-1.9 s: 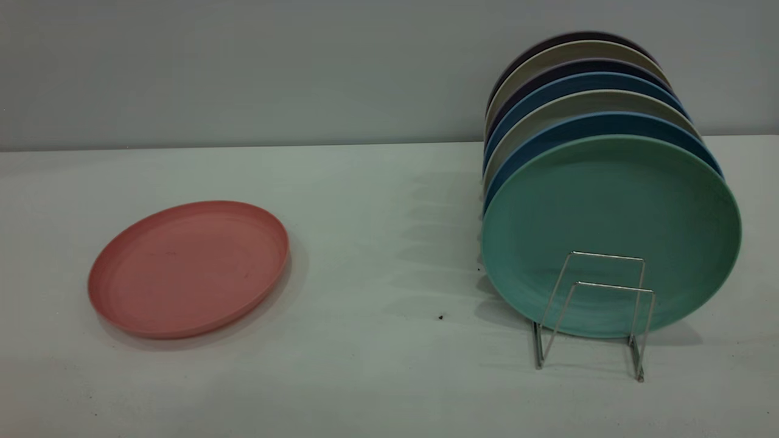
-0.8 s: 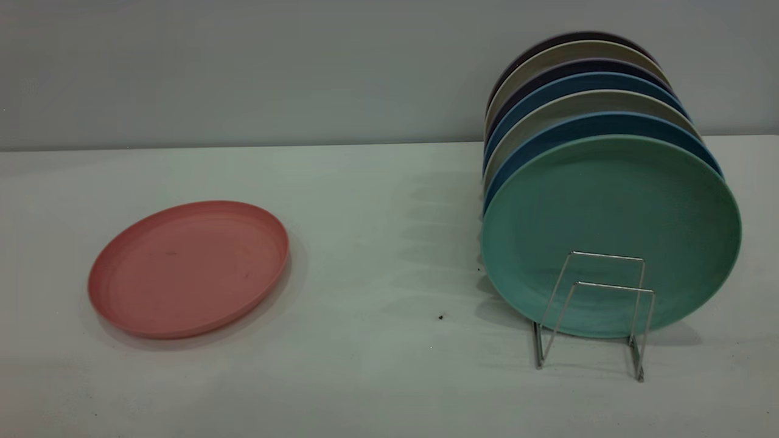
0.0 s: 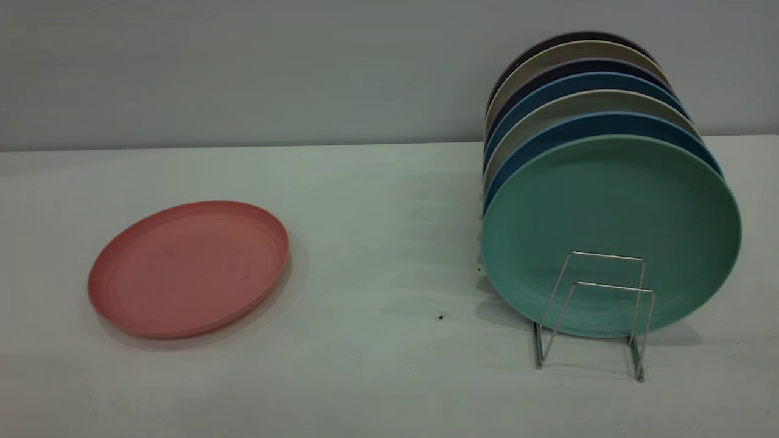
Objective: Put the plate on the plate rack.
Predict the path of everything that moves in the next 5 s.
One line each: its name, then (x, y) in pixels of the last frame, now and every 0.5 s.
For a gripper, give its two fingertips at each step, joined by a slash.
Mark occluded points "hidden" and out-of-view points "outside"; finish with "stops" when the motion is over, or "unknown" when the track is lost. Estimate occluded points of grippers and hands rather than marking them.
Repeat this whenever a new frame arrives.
robot's left gripper: outside outside outside outside outside outside (13, 288)/(58, 277) (57, 295)/(98, 284) (59, 297)/(99, 286) (73, 314)/(105, 305) (92, 299)/(102, 296)
robot's right gripper: outside outside outside outside outside (732, 135)/(758, 131) (718, 82)/(744, 80) (671, 85)/(691, 85) stops

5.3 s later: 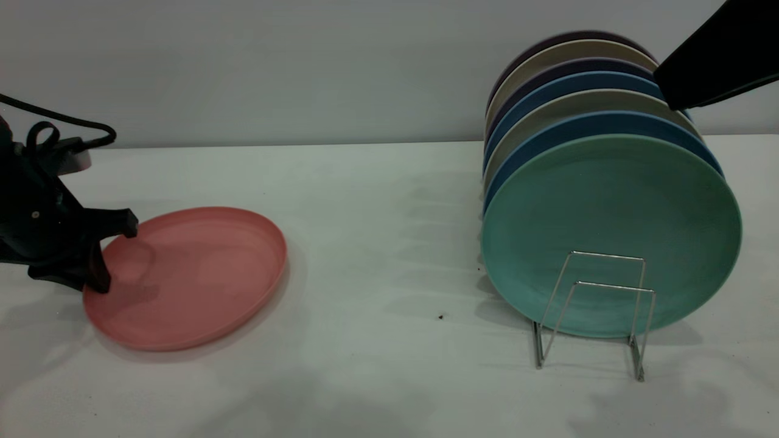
pink plate: (185, 279) (217, 279) (244, 280) (263, 283) (283, 285) (304, 291) (314, 295) (317, 296) (339, 309) (393, 308) (485, 280)
robot's left gripper: (98, 288)/(102, 287) (153, 239)/(155, 240) (167, 172)/(168, 173) (187, 143)/(188, 144) (243, 161)/(243, 162) (255, 164)/(256, 165) (277, 170)/(277, 171) (280, 168)/(280, 170) (269, 183)/(273, 197) (208, 186)/(232, 230) (128, 167)/(164, 178)
robot's right gripper: (670, 89)/(689, 88) (662, 90)/(678, 89) (633, 50)/(646, 52) (493, 86)/(505, 82) (460, 158)/(478, 145) (443, 178)/(464, 161) (407, 217)/(429, 196) (397, 241)/(401, 238) (410, 250)/(413, 246) (449, 244)/(451, 240) (524, 185)/(526, 181)

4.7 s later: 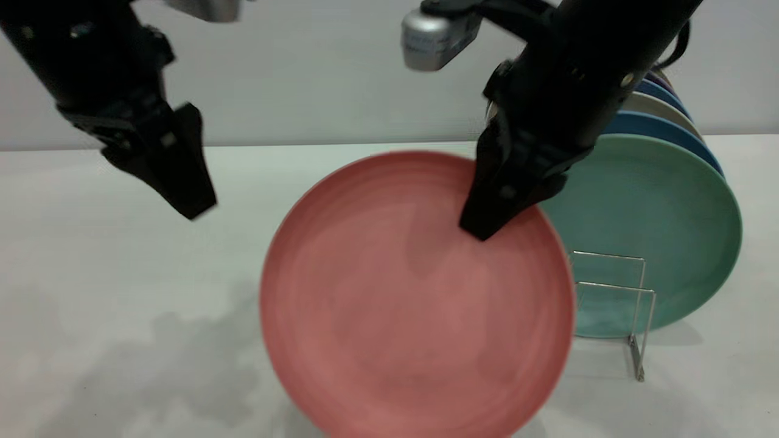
pink plate: (417, 302) (522, 268) (589, 227) (607, 172) (615, 146) (624, 180) (620, 213) (605, 238) (601, 265) (601, 271) (601, 271)
robot's left gripper: (172, 181)/(203, 211) (125, 166)/(161, 176) (128, 162)/(164, 171) (128, 160)/(165, 169) (128, 160)/(165, 169) (128, 160)/(165, 169) (129, 160)/(165, 169) (129, 160)/(165, 169) (129, 160)/(165, 169) (129, 160)/(165, 169) (110, 105)/(147, 114)
robot's right gripper: (473, 228)/(475, 224) (570, 172)/(572, 168) (621, 134)/(622, 127) (623, 76)/(625, 68) (637, 57)/(639, 49) (651, 105)/(653, 96) (640, 133)/(642, 124) (623, 175)/(624, 167) (613, 202)/(621, 165) (622, 174)/(640, 124) (687, 83)/(724, 35)

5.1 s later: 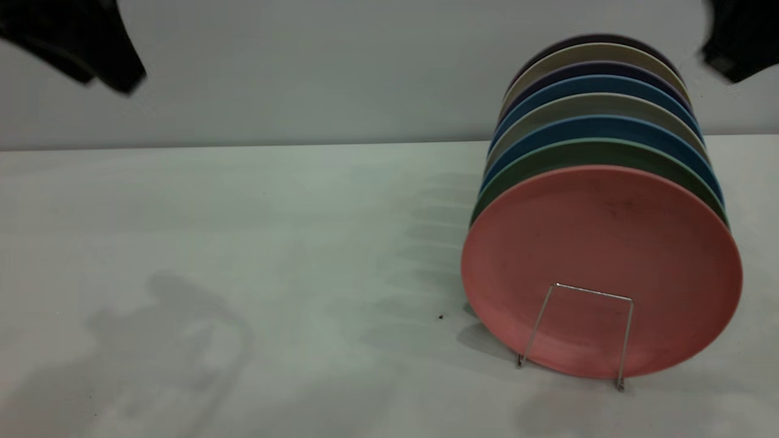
robot's left gripper: (94, 66)/(133, 76) outside outside outside outside outside outside outside outside outside outside
robot's right gripper: (730, 62)/(771, 17) outside outside outside outside outside outside outside outside outside outside

